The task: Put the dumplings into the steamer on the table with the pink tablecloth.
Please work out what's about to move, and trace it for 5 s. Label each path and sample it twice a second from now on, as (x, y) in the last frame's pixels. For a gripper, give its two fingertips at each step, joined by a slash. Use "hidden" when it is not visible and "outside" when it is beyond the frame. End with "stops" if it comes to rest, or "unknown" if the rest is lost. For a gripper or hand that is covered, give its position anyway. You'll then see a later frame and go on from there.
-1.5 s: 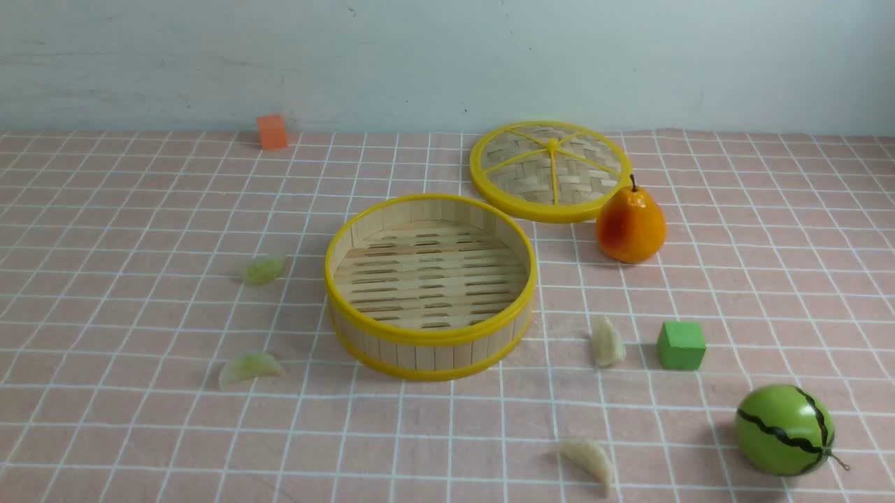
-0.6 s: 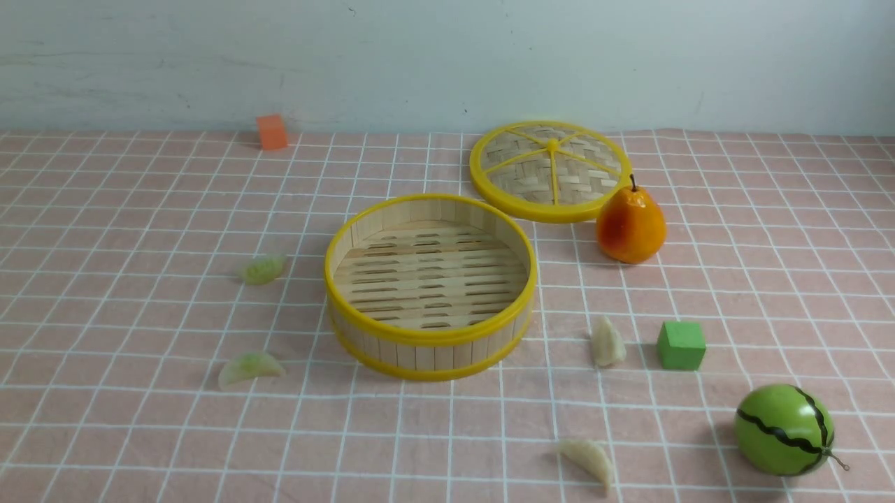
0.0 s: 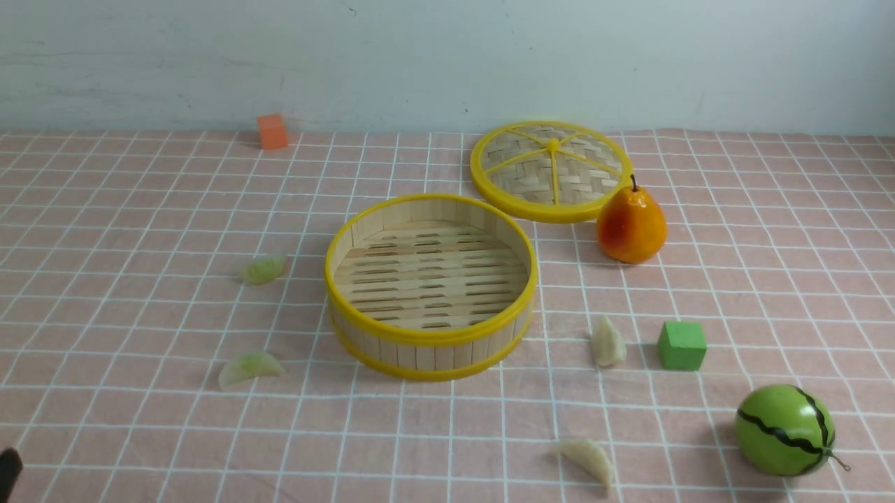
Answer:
pale green dumpling: (264, 270) (264, 270) (264, 270) (264, 270) (264, 270) (262, 272) (296, 217) (339, 222) (382, 247) (399, 257) (399, 257)
robot's left gripper: outside outside outside (222, 335)/(222, 334) (243, 193)/(278, 200) (263, 254)/(295, 265) (281, 234)/(299, 232) (406, 237)/(422, 232) (324, 183)/(375, 183) (259, 321)/(295, 339) (254, 348)/(289, 366)
robot's right gripper: outside outside outside (724, 481)/(725, 480) (648, 479)/(649, 478) (646, 485)/(647, 483) (640, 475)/(642, 474) (637, 473)/(639, 471) (635, 473)/(637, 471) stops

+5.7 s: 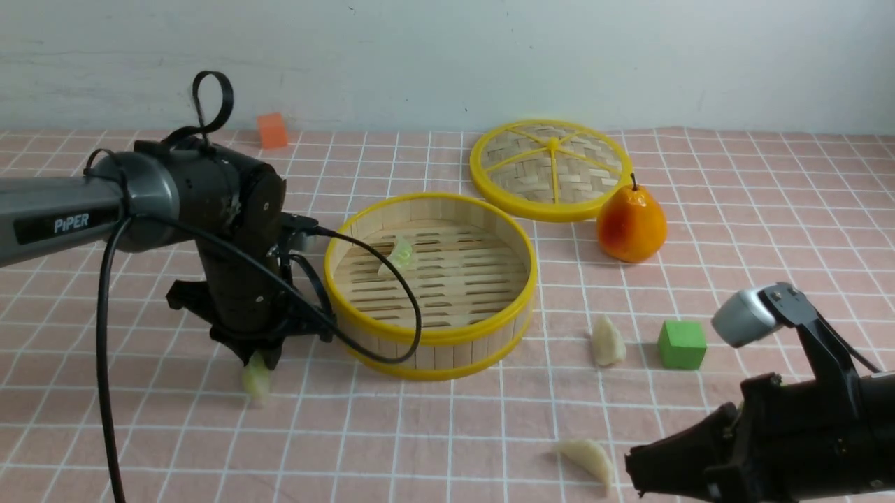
pale green dumpling: (256, 376) (390, 268) (393, 300) stops
white dumpling: (607, 342) (607, 342) (607, 342) (605, 327) (602, 308) (600, 289) (470, 268) (457, 257) stops
white dumpling: (589, 460) (589, 460) (589, 460) (589, 460) (589, 460) (589, 460) (589, 460) (589, 460) (590, 460) (604, 452) (565, 367)
robot's left gripper: (265, 358)/(280, 361) (396, 239)/(411, 242) (388, 277)/(421, 286) (248, 119)/(248, 119) outside outside outside outside outside stops
robot's right gripper: (628, 475)/(631, 473) (621, 477)/(625, 474) (618, 494)/(623, 491) (699, 352)/(714, 348) (594, 343)/(629, 333) (580, 290)/(602, 285) (452, 260)/(471, 254) (446, 211)/(494, 196) (575, 358)/(621, 337) (572, 456)/(592, 442) (543, 335)/(556, 327)

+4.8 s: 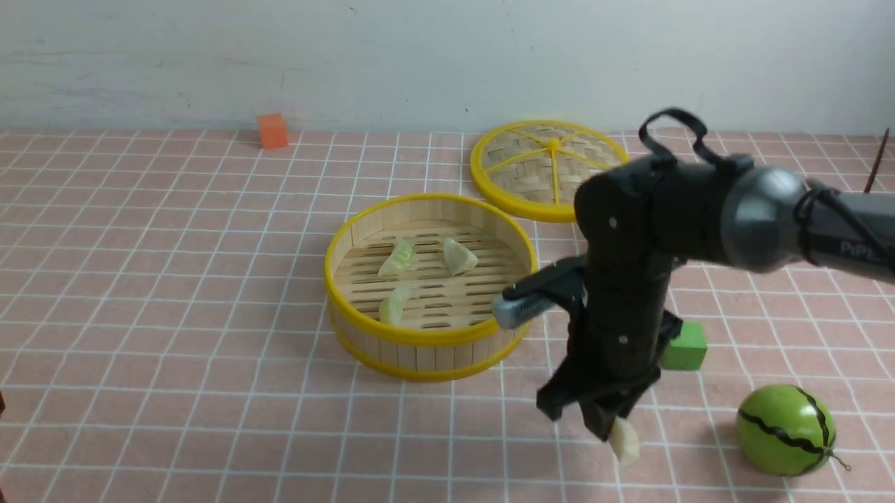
white dumpling: (622, 439) (480, 260) (473, 273) (466, 287) (459, 300) stops
robot's left gripper: outside outside outside outside outside outside outside outside outside outside/(7, 421) outside
robot's right gripper: (590, 434)/(603, 425) (456, 243)/(469, 236) (433, 282)/(474, 261) outside (766, 345)/(766, 345) outside outside outside stops

